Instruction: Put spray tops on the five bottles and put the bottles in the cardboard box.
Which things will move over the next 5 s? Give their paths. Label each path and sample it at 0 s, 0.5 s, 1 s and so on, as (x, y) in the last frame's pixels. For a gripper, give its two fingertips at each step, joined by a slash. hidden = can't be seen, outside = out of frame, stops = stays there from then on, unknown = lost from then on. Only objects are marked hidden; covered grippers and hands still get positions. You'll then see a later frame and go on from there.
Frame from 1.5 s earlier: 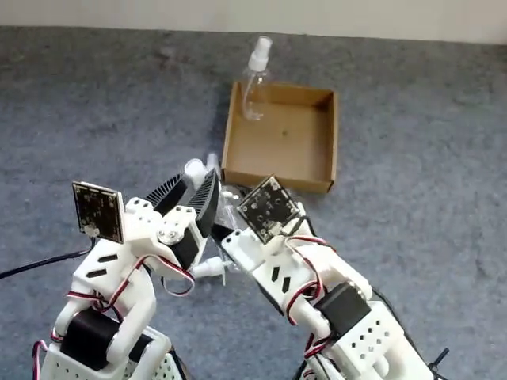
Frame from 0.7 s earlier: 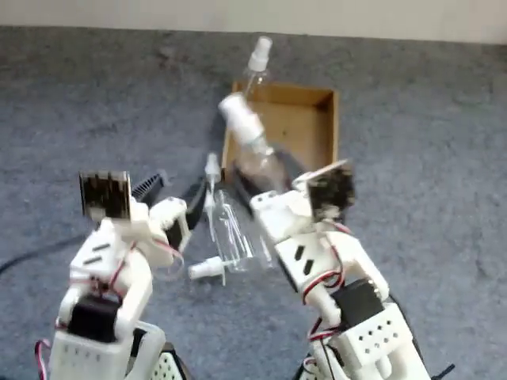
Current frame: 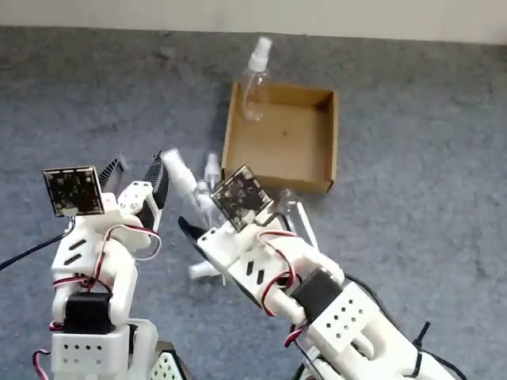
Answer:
clear plastic bottle: (215, 219) (231, 190) (246, 160) (227, 152) (242, 177) (286, 118) (297, 104) (299, 100) (298, 100) (299, 97) (297, 101)
white spray top: (183, 177) (206, 146) (228, 115) (213, 105) (238, 135) (293, 77) (307, 65) (311, 65) (309, 65) (311, 61) (309, 66)
left gripper: (120, 158)/(160, 151) (128, 162)/(166, 158) (136, 167)/(173, 165) (201, 183)/(239, 217) (204, 182)/(242, 219) (196, 187)/(224, 201) (195, 188)/(216, 195) (195, 188)/(210, 193) stops
right gripper: (179, 218)/(217, 192) (198, 190)/(238, 165) (218, 161)/(258, 139) (200, 156)/(240, 135) (213, 169)/(255, 149) (265, 105)/(305, 96) (281, 88)/(316, 84) (287, 82)/(318, 82) (285, 81)/(317, 81) (286, 76)/(318, 78) (285, 82)/(316, 83)

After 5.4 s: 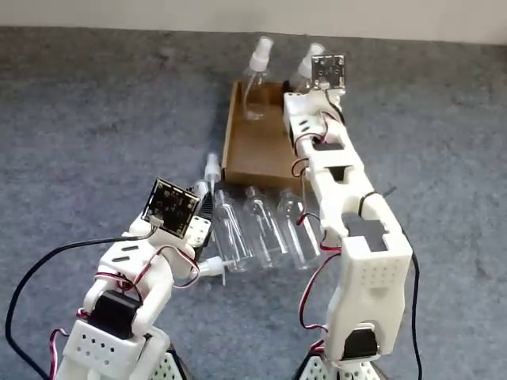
clear plastic bottle: (298, 230) (298, 230) (298, 230) (298, 230) (298, 230) (298, 230) (298, 230) (297, 230) (293, 231) (331, 233) (393, 236)
left gripper: (195, 188)/(210, 193) (195, 188)/(210, 193) (195, 188)/(210, 193) (195, 188)/(210, 193) (195, 188)/(210, 193) (195, 188)/(210, 193) (195, 188)/(210, 193) (195, 188)/(210, 193) (195, 188)/(210, 193) (195, 188)/(210, 193) (158, 203)/(182, 207)
right gripper: (285, 82)/(316, 84) (288, 89)/(323, 89) (290, 94)/(325, 93) (292, 77)/(328, 78) (294, 59)/(330, 62) (300, 52)/(337, 52) (293, 91)/(331, 89) (273, 187)/(308, 178) (274, 220)/(306, 214) (311, 244)/(342, 236) (376, 245)/(407, 244)

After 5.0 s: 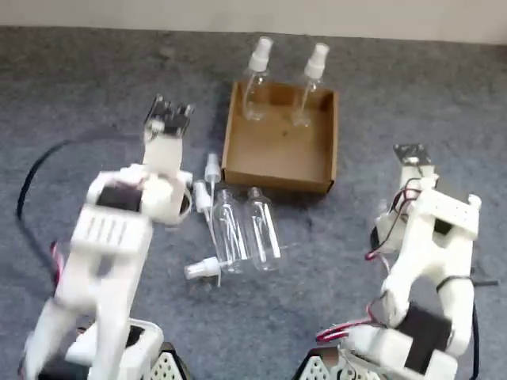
white spray top: (212, 175) (212, 175) (212, 175) (213, 175) (207, 173) (198, 172) (195, 174) (195, 174) (168, 191) (141, 208) (126, 221)
white spray top: (204, 203) (205, 205) (206, 205) (207, 206) (200, 209) (187, 213) (183, 215) stops
white spray top: (210, 267) (210, 267) (210, 267) (210, 267) (210, 268) (212, 275) (212, 281) stops
left gripper: (158, 203)/(182, 207) (169, 192)/(191, 195) (172, 189)/(195, 191) (173, 189)/(197, 190) (172, 191)/(193, 192) (168, 193)/(187, 196) (151, 173)/(172, 177) (187, 160)/(206, 174) (162, 178)/(180, 192) (136, 197)/(155, 209) (122, 208)/(140, 219)

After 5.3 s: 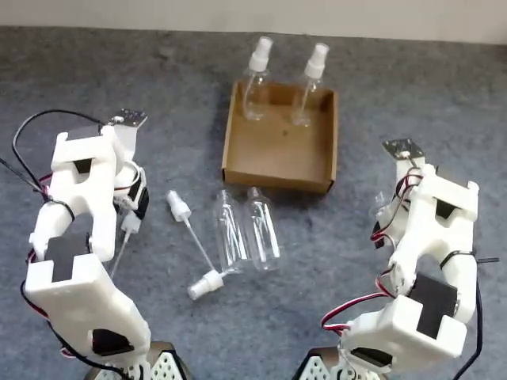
clear plastic bottle: (393, 230) (393, 230) (396, 233) (403, 226) hidden hidden hidden hidden (219, 209) (214, 214) (210, 220)
white spray top: (129, 226) (128, 222) (121, 207) (152, 226) (165, 233) (165, 233) (140, 205) (98, 158) (69, 121) (91, 124) (113, 128)
left gripper: (123, 208)/(141, 218) (125, 206)/(143, 215) (117, 192)/(137, 197) (148, 206)/(167, 212) (160, 212)/(179, 218) (160, 213)/(180, 219) (128, 184)/(152, 185) (73, 136)/(105, 128) (33, 98)/(72, 83) (56, 105)/(93, 90) (80, 111)/(115, 97)
right gripper: (377, 246)/(409, 240) (378, 247)/(410, 241) (382, 249)/(413, 245) (388, 242)/(419, 238) (389, 231)/(420, 227) (385, 227)/(417, 222) (336, 225)/(369, 214) (255, 221)/(290, 199) (190, 218)/(226, 188) (187, 224)/(223, 193) (185, 230)/(220, 199)

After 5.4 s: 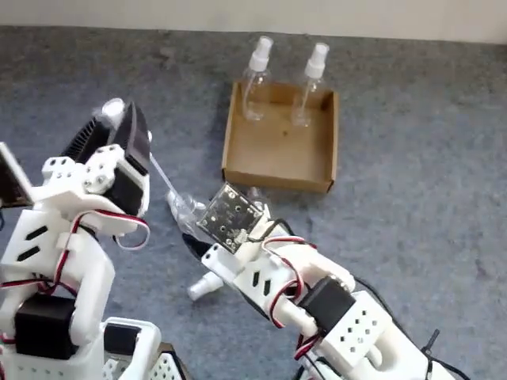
clear plastic bottle: (206, 224) (214, 221) (225, 214) (234, 206) (238, 190) (236, 131) (211, 161) (237, 150) (254, 121) (252, 126) (253, 131)
white spray top: (130, 131) (177, 165) (197, 172) (208, 169) (214, 145) (223, 82) (193, 114) (230, 108) (253, 82) (251, 89) (253, 95)
left gripper: (98, 116)/(132, 102) (155, 150)/(186, 144) (176, 161)/(203, 158) (189, 161)/(215, 162) (153, 167)/(194, 167) (176, 184)/(218, 196) (181, 194)/(221, 210) (163, 183)/(193, 191) (139, 173)/(155, 172) stops
right gripper: (183, 234)/(217, 203) (188, 231)/(223, 200) (198, 223)/(233, 193) (209, 212)/(245, 185) (206, 187)/(242, 165) (208, 127)/(250, 113) (181, 155)/(222, 137) (213, 145)/(250, 129) (235, 113)/(270, 104) (235, 115)/(268, 108) (237, 120)/(269, 113)

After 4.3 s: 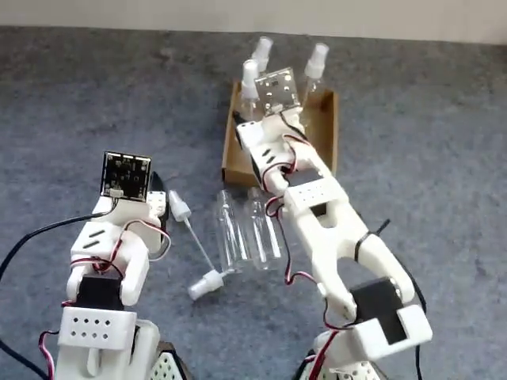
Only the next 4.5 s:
clear plastic bottle: (262, 230) (262, 230) (262, 230) (262, 230) (262, 230) (262, 230) (262, 230) (270, 235) (291, 246) (312, 257)
white spray top: (250, 85) (253, 96) (253, 95) (255, 95) stops
right gripper: (234, 112)/(268, 105) (237, 120)/(269, 113) (237, 120)/(269, 113) (238, 119)/(272, 113) (239, 117)/(274, 112) (239, 113)/(276, 109) (240, 174)/(276, 164) (249, 220)/(284, 206) (271, 243)/(305, 231) (292, 266)/(325, 255)

